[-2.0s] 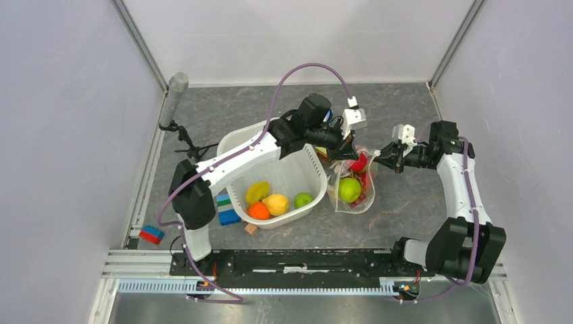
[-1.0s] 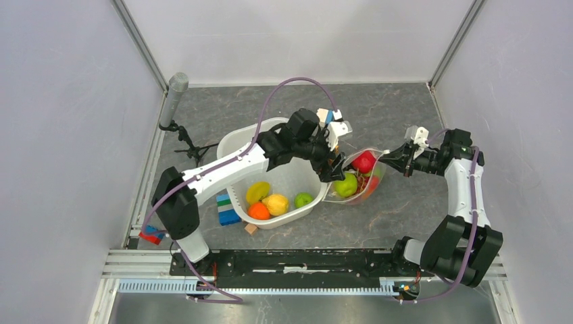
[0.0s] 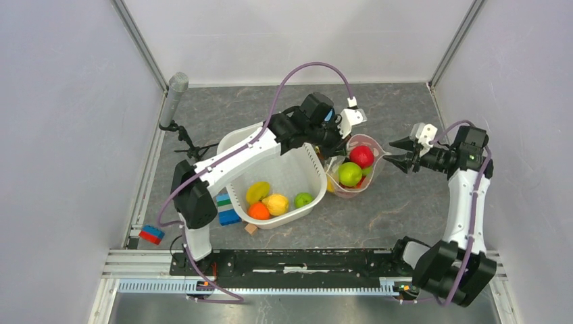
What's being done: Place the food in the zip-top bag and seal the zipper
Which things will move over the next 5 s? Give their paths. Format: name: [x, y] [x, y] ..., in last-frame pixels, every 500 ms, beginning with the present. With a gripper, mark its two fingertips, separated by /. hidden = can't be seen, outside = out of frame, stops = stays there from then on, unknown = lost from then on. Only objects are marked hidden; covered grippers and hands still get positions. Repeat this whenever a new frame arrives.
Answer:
robot's left gripper: [347, 154]/[347, 154] [341, 147]/[341, 147] [342, 149]/[342, 149] [343, 151]/[343, 151] [343, 150]/[343, 150] [343, 150]/[343, 150] [342, 150]/[342, 150] [341, 148]/[341, 148] [338, 141]/[341, 153] [360, 121]/[366, 147] [385, 149]/[385, 166]
robot's right gripper: [384, 155]/[389, 143] [382, 157]/[391, 141] [379, 159]/[384, 147] [379, 153]/[379, 150] [378, 155]/[380, 149] [377, 158]/[379, 151] [377, 158]/[379, 152] [379, 156]/[379, 154] stops

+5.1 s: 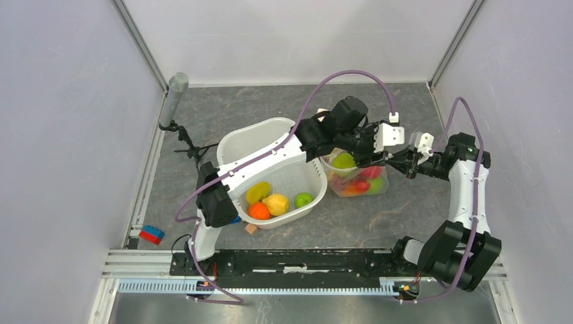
clear zip-top bag of toy food: [356, 171] [357, 171] [357, 172] [356, 172] [356, 172] [356, 172] [356, 173] [356, 173] [356, 173] [356, 175] [362, 181]
robot's left gripper: [386, 148]/[385, 165] [391, 152]/[390, 160] [391, 155]/[391, 158] [392, 153]/[391, 159] [391, 150]/[391, 162] [390, 152]/[389, 163] [387, 160]/[387, 161] [384, 156]/[384, 158] [373, 154]/[373, 155] [358, 151]/[358, 152] [376, 155]/[376, 157]
robot's right gripper: [381, 157]/[381, 157] [381, 157]/[381, 157] [382, 157]/[382, 157] [383, 154]/[383, 154] [381, 155]/[381, 155] [380, 157]/[380, 157] [380, 157]/[380, 157] [381, 155]/[381, 155] [382, 153]/[382, 153] [381, 155]/[388, 145] [377, 161]/[388, 141]

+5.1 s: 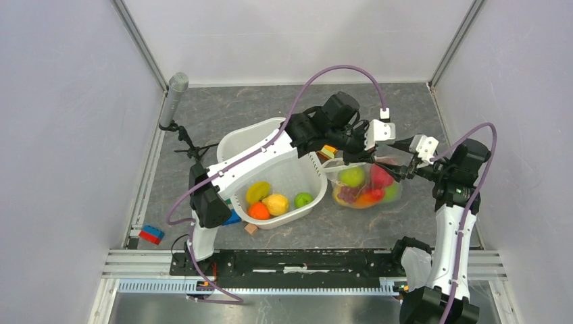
clear zip-top bag of toy food: [364, 183] [365, 182] [367, 180] [366, 171] [360, 184] [360, 184] [357, 184] [359, 181] [361, 177] [368, 168] [388, 150]
robot's left gripper: [375, 159]/[375, 160] [374, 158]/[374, 160] [369, 156]/[369, 157] [354, 155]/[354, 157] [351, 159]/[352, 160] [352, 160]/[352, 162] [352, 161]/[352, 163] [349, 160]/[349, 162] [338, 157]/[338, 159] [327, 152]/[329, 160] [308, 137]/[320, 163]
robot's right gripper: [376, 161]/[385, 143] [378, 155]/[378, 155] [384, 150]/[384, 150] [390, 145]/[390, 145] [381, 154]/[394, 135] [370, 163]/[379, 141] [358, 163]/[362, 152] [360, 158]/[360, 158] [368, 152]/[368, 152] [377, 146]/[377, 146] [401, 127]/[401, 127]

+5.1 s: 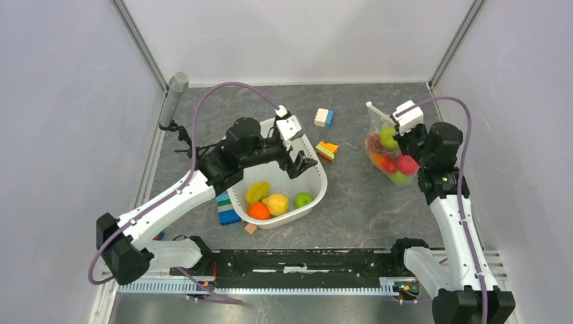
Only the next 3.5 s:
clear zip-top bag of toy food: [390, 149] [373, 169] [364, 180] [363, 184] [361, 188] stops
robot's left gripper: [304, 136]/[317, 161] [297, 131]/[313, 154] [292, 131]/[309, 154] [284, 144]/[301, 165] [257, 148]/[280, 162] [228, 149]/[256, 155] [204, 142]/[231, 141] [193, 149]/[220, 142]
robot's right gripper: [399, 128]/[399, 128] [358, 161]/[367, 146] [361, 149]/[372, 144] [350, 177]/[361, 169] [361, 160]/[385, 150] [397, 157]/[425, 163] [404, 156]/[433, 164] [401, 154]/[430, 160]

